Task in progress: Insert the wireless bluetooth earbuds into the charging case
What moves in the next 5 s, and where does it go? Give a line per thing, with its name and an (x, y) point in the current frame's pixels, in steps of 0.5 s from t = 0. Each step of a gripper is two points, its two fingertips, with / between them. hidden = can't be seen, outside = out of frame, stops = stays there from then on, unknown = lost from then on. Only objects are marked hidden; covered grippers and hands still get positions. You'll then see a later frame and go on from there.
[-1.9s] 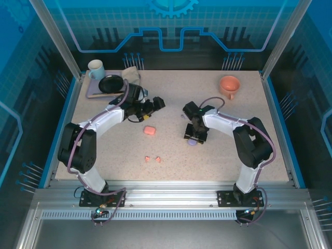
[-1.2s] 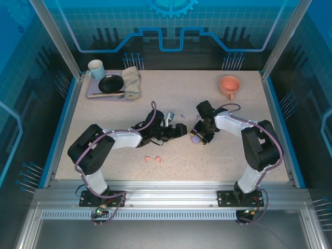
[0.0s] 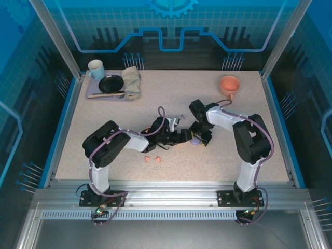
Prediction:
robot's left gripper: (184, 140)/(193, 137) (183, 140)/(192, 137) (183, 140)/(191, 137) (183, 140)/(191, 137) (183, 140)/(191, 137) (185, 140)/(192, 137) (188, 139)/(193, 136) (190, 138)/(194, 136) stops
robot's right gripper: (192, 137)/(202, 144) (191, 138)/(201, 145) (192, 138)/(200, 146) (193, 138)/(199, 146) (193, 139)/(198, 145) (192, 134)/(197, 140) (192, 135)/(196, 141) (192, 133)/(196, 139) (192, 133)/(196, 139) (192, 132)/(196, 138) (196, 120)/(204, 132)

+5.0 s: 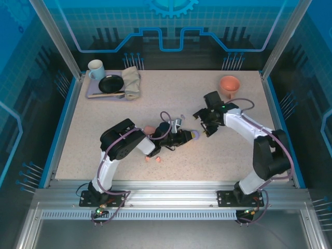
purple charging case: (195, 135) (193, 134) (192, 132) (192, 131) (190, 126) (191, 126) (192, 124) (192, 123) (192, 121) (191, 118) (191, 115)
robot's left gripper: (192, 137)/(193, 136) (189, 136)/(191, 136) (189, 134)/(190, 133) (188, 133)/(189, 133) (188, 126)/(190, 126) (189, 128)/(190, 127) (190, 125)/(191, 125) (190, 124)/(191, 124) (190, 124)/(191, 124) (190, 125)/(192, 124) (182, 120)/(189, 118)
robot's right gripper: (196, 120)/(204, 131) (199, 125)/(208, 132) (194, 129)/(202, 133) (194, 131)/(200, 135) (202, 130)/(206, 135) (200, 124)/(202, 126) (198, 126)/(200, 127) (197, 126)/(198, 127) (195, 125)/(196, 126) (195, 125)/(195, 125) (196, 119)/(196, 119)

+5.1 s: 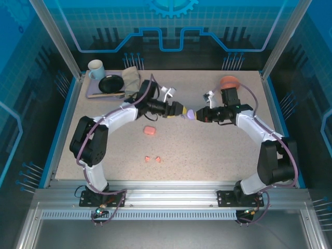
purple charging case: (190, 114) (185, 117) (180, 120) (177, 120) (176, 120) (175, 119) (171, 116) (169, 110) (173, 116) (169, 112) (168, 111)
robot's left gripper: (179, 114)/(186, 113) (173, 121)/(178, 120) (172, 123)/(177, 122) (175, 122)/(178, 121) (176, 122)/(177, 122) (176, 123)/(177, 122) (168, 118)/(170, 119) (171, 109)/(173, 111) (175, 118)/(176, 121) (170, 114)/(172, 116) (170, 113)/(172, 116)
robot's right gripper: (194, 117)/(194, 117) (187, 114)/(187, 114) (183, 118)/(183, 118) (180, 118)/(180, 118) (180, 117)/(180, 117) (179, 118)/(181, 116) (195, 107)/(205, 106) (188, 116)/(199, 117) (183, 113)/(193, 113) (178, 115)/(187, 114) (179, 115)/(186, 114)

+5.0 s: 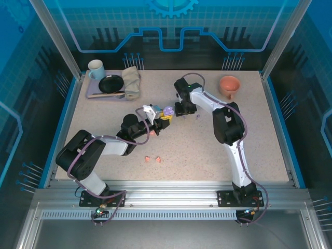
purple earbud: (183, 116) (183, 116) (183, 116) (183, 116) (183, 116) (183, 117) (183, 117) (183, 117) (184, 118) (189, 124) (191, 137)
robot's right gripper: (179, 115)/(186, 114) (180, 116)/(185, 115) (180, 117)/(184, 115) (180, 118)/(184, 117) (180, 118)/(185, 117) (180, 118)/(184, 117) (180, 118)/(184, 117) (180, 118)/(184, 117) (181, 118)/(183, 118) (188, 123)/(190, 123) (190, 137)/(193, 136)

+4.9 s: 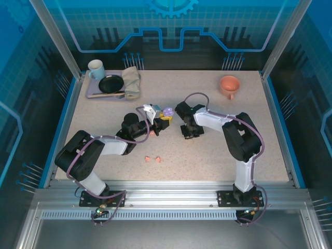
purple charging case: (168, 112) (168, 112) (168, 112) (168, 112) (168, 112) (168, 112) (170, 113) (177, 110) (180, 107) stops
purple earbud: (191, 137) (191, 137) (190, 137) (191, 137) (193, 133) (195, 129) hidden hidden hidden hidden hidden
robot's left gripper: (169, 114)/(171, 117) (169, 114)/(171, 116) (169, 114)/(171, 117) (169, 114)/(171, 117) (169, 114)/(171, 117) (169, 115)/(171, 117) (171, 116)/(173, 118) (180, 114)/(181, 116) (182, 110)/(184, 112) stops
robot's right gripper: (190, 137)/(193, 136) (188, 135)/(193, 135) (188, 136)/(192, 135) (189, 135)/(191, 135) (191, 131)/(193, 131) (195, 123)/(197, 123) (195, 113)/(197, 113) (185, 104)/(187, 104) (182, 103)/(184, 103) stops

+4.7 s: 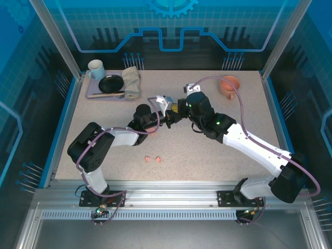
purple charging case: (181, 106) (181, 106) (181, 106) (182, 106) (182, 106) (182, 109) (182, 111) (181, 111) (181, 112) (179, 112) (176, 112)
robot's left gripper: (183, 108)/(185, 111) (184, 108)/(185, 111) (184, 108)/(185, 111) (184, 110)/(186, 112) (184, 109)/(186, 112) (184, 111)/(185, 114) (184, 113)/(185, 116) (184, 114)/(185, 117) (183, 114)/(185, 117) (180, 115)/(182, 118) (176, 116)/(178, 118)
robot's right gripper: (181, 100)/(183, 100) (181, 103)/(183, 102) (181, 103)/(182, 103) (180, 107)/(182, 107) (179, 108)/(186, 107) (177, 102)/(189, 103) (181, 106)/(185, 106) (180, 108)/(182, 108) (184, 111)/(187, 111) (202, 112)/(212, 115) (198, 119)/(207, 123)

